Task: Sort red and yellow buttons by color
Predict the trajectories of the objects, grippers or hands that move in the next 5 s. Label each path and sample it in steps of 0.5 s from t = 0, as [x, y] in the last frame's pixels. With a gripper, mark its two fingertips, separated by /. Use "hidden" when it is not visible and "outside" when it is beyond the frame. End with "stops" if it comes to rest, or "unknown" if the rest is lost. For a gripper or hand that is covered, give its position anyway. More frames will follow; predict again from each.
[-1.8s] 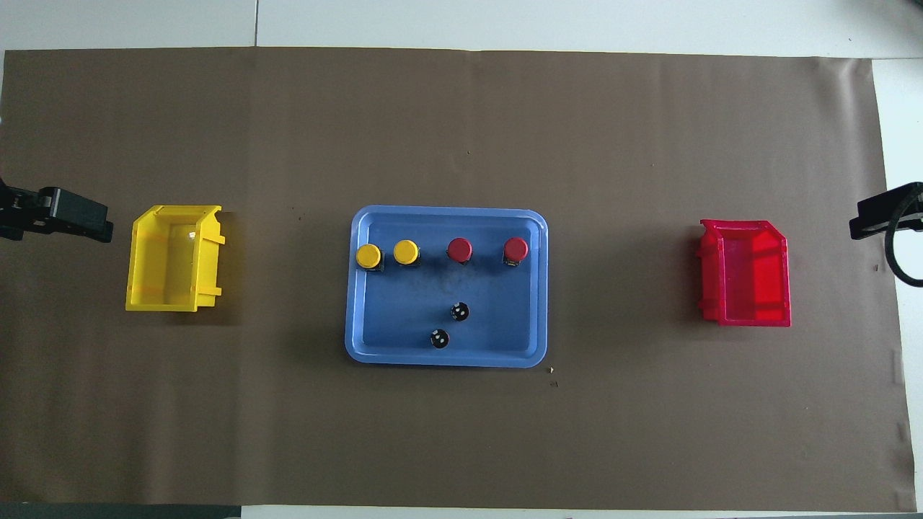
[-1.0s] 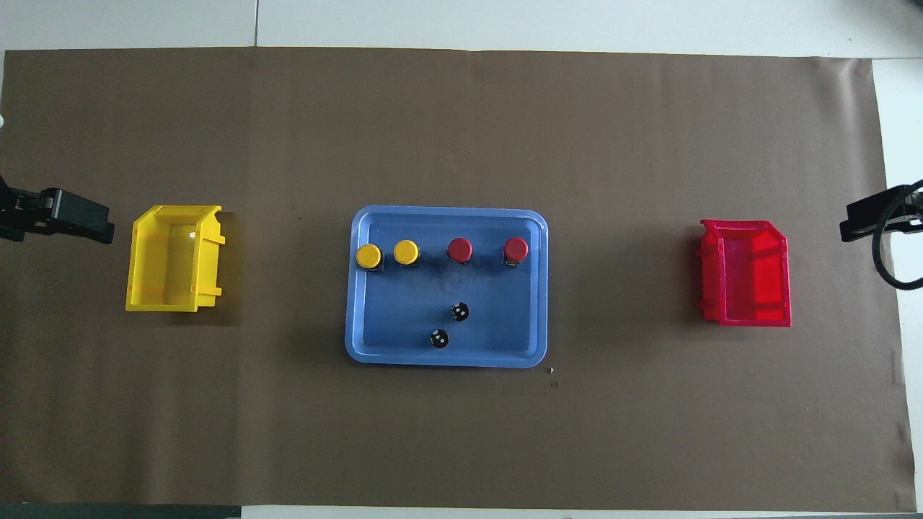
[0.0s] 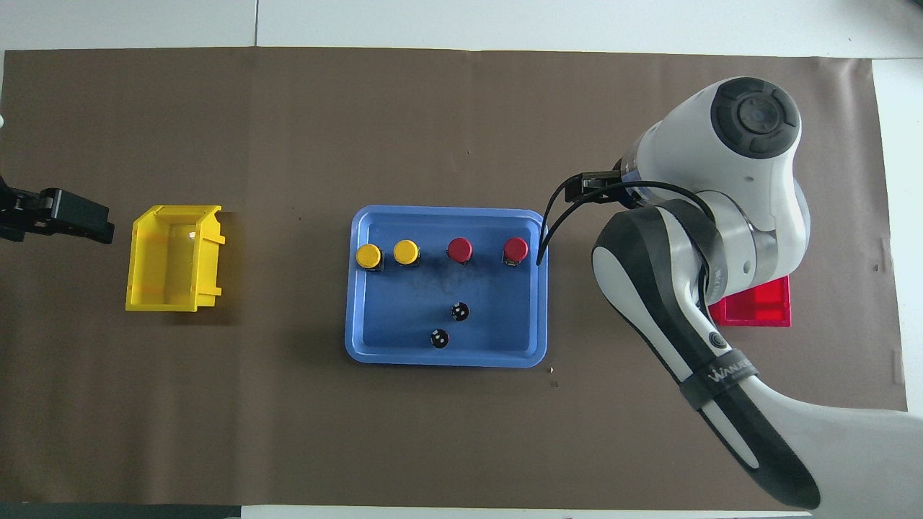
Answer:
red push button: [515, 251] [515, 251] [515, 251] hidden hidden hidden [760, 265] hidden hidden hidden [744, 293]
robot's left gripper: [103, 233]/[19, 232] [103, 233]/[19, 232] [103, 233]/[19, 232] [104, 233]/[20, 232] [111, 235]/[27, 233] [110, 216]/[26, 216] [111, 217]/[27, 217] [113, 217]/[29, 218] [143, 210]/[63, 215] [350, 247]/[295, 256] [371, 242]/[326, 252]
robot's right gripper: [636, 198]/[578, 198] [583, 211]/[529, 208] [549, 228]/[502, 226] [534, 245]/[490, 245] [527, 248]/[505, 248] [641, 218]/[615, 222] [786, 254]/[762, 259] [775, 272]/[752, 276] [757, 283]/[736, 287] [767, 282]/[726, 291] [813, 258]/[756, 270]

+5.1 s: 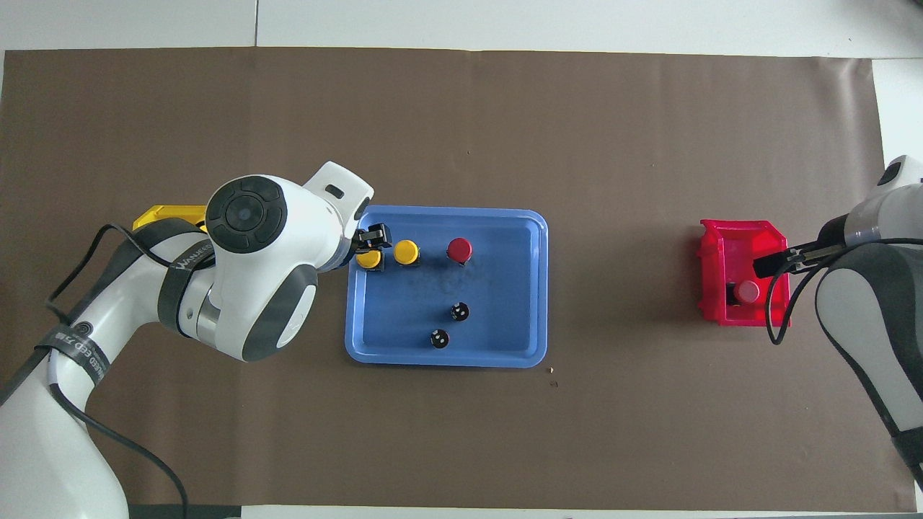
red push button: [460, 251] [460, 251] [460, 251] [460, 251] hidden hidden hidden hidden hidden [762, 253] [749, 256]
yellow push button: [369, 257] [369, 257] [369, 257] [272, 250] [159, 257] [161, 278] [170, 284] [170, 284] [170, 284] [170, 284] hidden
robot's left gripper: [375, 242]/[330, 252] [384, 248]/[341, 257] [377, 249]/[355, 254] [271, 236]/[242, 239] [124, 242]/[97, 243] [163, 273]/[138, 273] [179, 279]/[154, 279] [172, 267]/[133, 267] [79, 234]/outside [299, 211]/[236, 222] [416, 233]/[362, 245]
robot's right gripper: [818, 255]/[760, 268] [864, 243]/[797, 258] [841, 238]/[772, 251] [702, 231]/[632, 236] [495, 227]/[437, 225] [486, 243]/[436, 242] [475, 249]/[448, 248] [509, 236]/[483, 237] [768, 229]/[740, 236] [790, 241]/[765, 247] [767, 248]/[744, 254]

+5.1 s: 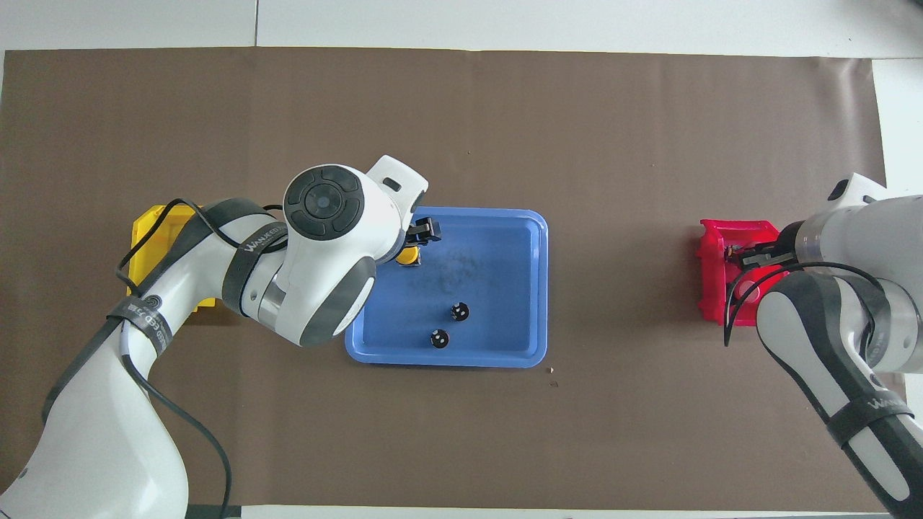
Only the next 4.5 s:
yellow push button: [407, 252] [407, 252] [407, 252] [301, 230] [157, 213] [161, 227] [172, 241] stops
robot's left gripper: [420, 237]/[367, 248] [425, 242]/[380, 254] [414, 241]/[392, 247] [286, 202]/[258, 206] [156, 200]/[129, 202] [166, 217]/[141, 220] [178, 234]/[155, 237] [184, 232]/[152, 236] [161, 205]/[107, 211] [101, 208]/[22, 209]
robot's right gripper: [762, 249]/[739, 255] [786, 246]/[737, 259] [901, 234]/[827, 245] outside/[879, 236] outside/[868, 234] outside/[863, 237] stops

